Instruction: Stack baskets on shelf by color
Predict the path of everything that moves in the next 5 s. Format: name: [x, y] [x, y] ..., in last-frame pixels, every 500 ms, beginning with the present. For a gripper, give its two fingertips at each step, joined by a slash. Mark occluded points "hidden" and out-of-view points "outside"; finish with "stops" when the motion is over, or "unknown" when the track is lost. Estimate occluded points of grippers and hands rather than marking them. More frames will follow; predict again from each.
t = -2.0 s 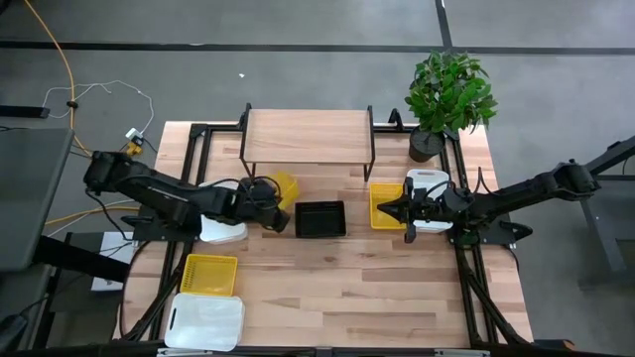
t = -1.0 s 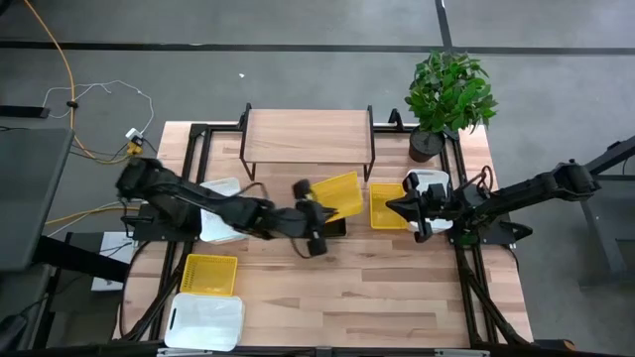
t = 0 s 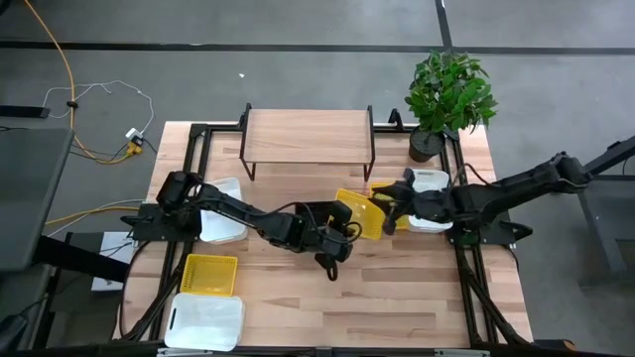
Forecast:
yellow plastic basket: [359, 213] [359, 214] [359, 214] [368, 210] [379, 204] [384, 201] stops
robot's left gripper: [354, 230]/[354, 230] [354, 232]/[354, 232] [354, 231]/[354, 231] [361, 220]/[360, 225] [351, 220]/[348, 233] [330, 227]/[331, 240] [316, 225]/[319, 238] [312, 223]/[316, 236] [312, 223]/[316, 236] [311, 224]/[315, 236] [305, 230]/[305, 243]
robot's right gripper: [369, 199]/[372, 191] [359, 196]/[364, 186] [359, 201]/[363, 193] [362, 195]/[362, 195] [383, 191]/[383, 191] [400, 192]/[400, 192] [405, 192]/[405, 192] [404, 195]/[404, 195] [403, 196]/[404, 196] [398, 194]/[409, 191] [393, 211]/[400, 203]

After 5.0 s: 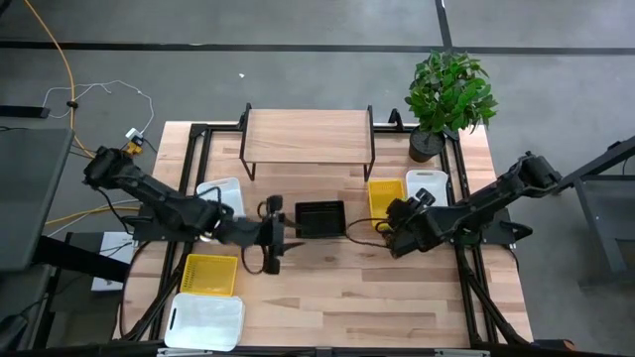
yellow plastic basket: [208, 275] [208, 275] [208, 275] [208, 275] [208, 275] [211, 273] [211, 273] [211, 273] [211, 273] [210, 274] [224, 263]
robot's left gripper: [305, 230]/[305, 243] [313, 233]/[309, 245] [299, 228]/[296, 240] [252, 253]/[251, 263] [227, 261]/[227, 271] [227, 255]/[227, 265] [235, 250]/[234, 261] [232, 246]/[231, 256] [229, 248]/[229, 258] [227, 251]/[227, 256] [237, 245]/[237, 246]
robot's right gripper: [393, 211]/[400, 203] [373, 215]/[376, 207] [377, 220]/[377, 211] stops

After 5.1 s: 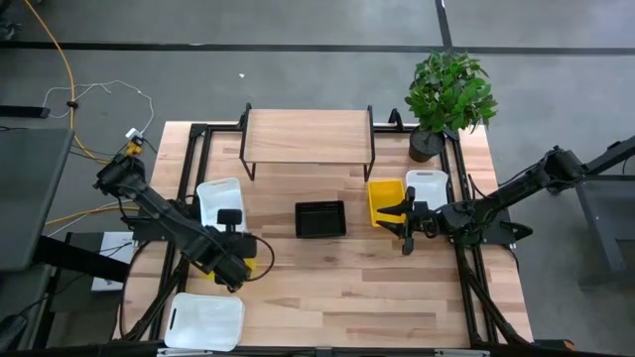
yellow plastic basket: [227, 260] [296, 218] [336, 192] [332, 177] [334, 177] [343, 178] [351, 180] [361, 184] [371, 189] [384, 195] [401, 203]
robot's left gripper: [242, 243]/[242, 243] [295, 195]/[295, 195] [322, 173]/[322, 173] [316, 164]/[316, 164] [316, 163]/[316, 163] [329, 168]/[329, 168] [334, 172]/[335, 173] [340, 189]/[345, 198] [320, 198]/[327, 213] [313, 210]/[318, 225] [304, 205]/[308, 220]
robot's right gripper: [376, 221]/[377, 212] [377, 221]/[377, 212] [367, 221]/[369, 212] [356, 207]/[363, 199] [347, 202]/[363, 188] [350, 192]/[369, 179] [364, 183]/[370, 180] [369, 180]/[370, 180] [372, 178]/[372, 178] [385, 189]/[385, 189] [411, 197]/[411, 197]

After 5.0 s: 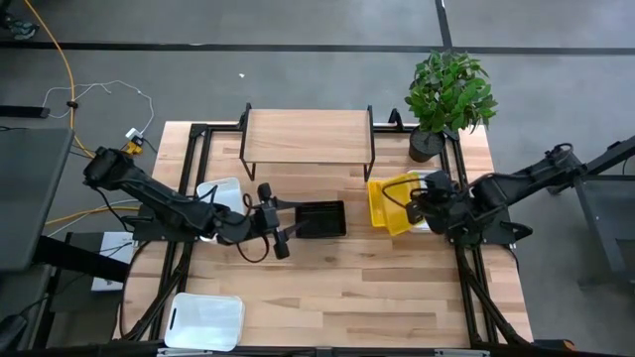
yellow plastic basket: [401, 203] [388, 204] [387, 203] [387, 202] [386, 202] [386, 202] [385, 202] stops
robot's right gripper: [411, 197]/[411, 197] [400, 200]/[400, 200] [403, 200]/[403, 200] [400, 202]/[400, 202] [395, 207]/[404, 203] [399, 208]/[410, 202] [402, 194]/[402, 194] [403, 193]/[403, 193] [399, 190]/[399, 190] stops

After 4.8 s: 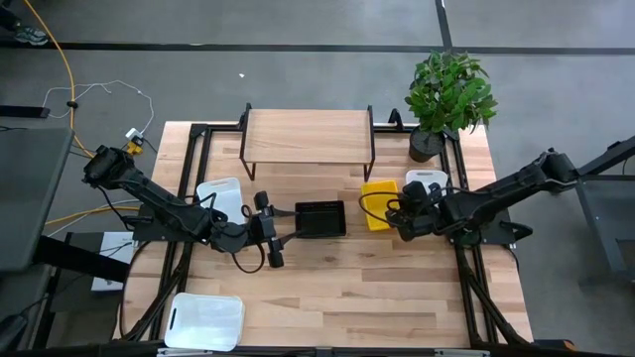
white plastic basket: [429, 200] [429, 200] [429, 200] [429, 200] [429, 200] [429, 200] [429, 200] [429, 200] [431, 196] [406, 179] [369, 191]
robot's left gripper: [299, 214]/[303, 230] [298, 216]/[301, 231] [308, 197]/[310, 212] [310, 184]/[311, 199] [311, 187]/[311, 201] [311, 188]/[311, 203] [311, 190]/[311, 204] [309, 196]/[308, 211] [296, 194]/[295, 208] [295, 200]/[294, 215] [294, 213]/[291, 228]
robot's right gripper: [398, 195]/[398, 195] [397, 193]/[397, 193] [403, 185]/[403, 185] [381, 183]/[381, 183] [381, 182]/[381, 182] [401, 189]/[409, 185] [403, 193]/[413, 190] [406, 195]/[412, 192] [407, 191]/[408, 191] [386, 183]/[386, 183] [344, 216]/[344, 216]

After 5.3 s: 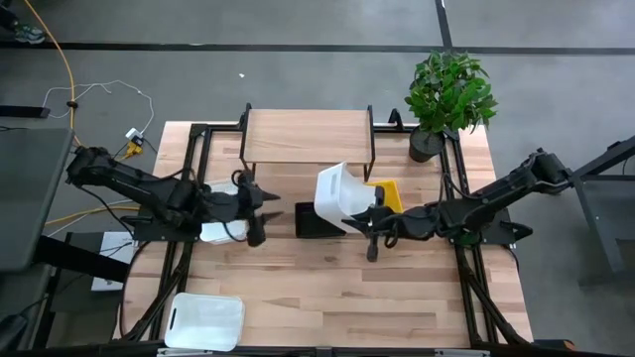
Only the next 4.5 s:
white plastic basket: [222, 210] [222, 210] [222, 210] [231, 208] [238, 207] stops
robot's left gripper: [281, 198]/[284, 211] [237, 193]/[237, 193] [231, 195]/[231, 195] [249, 204]/[249, 204] [258, 200]/[259, 200] [244, 207]/[244, 207] [250, 222]/[250, 222] [253, 231]/[253, 231] [253, 225]/[253, 225] [286, 204]/[286, 204]

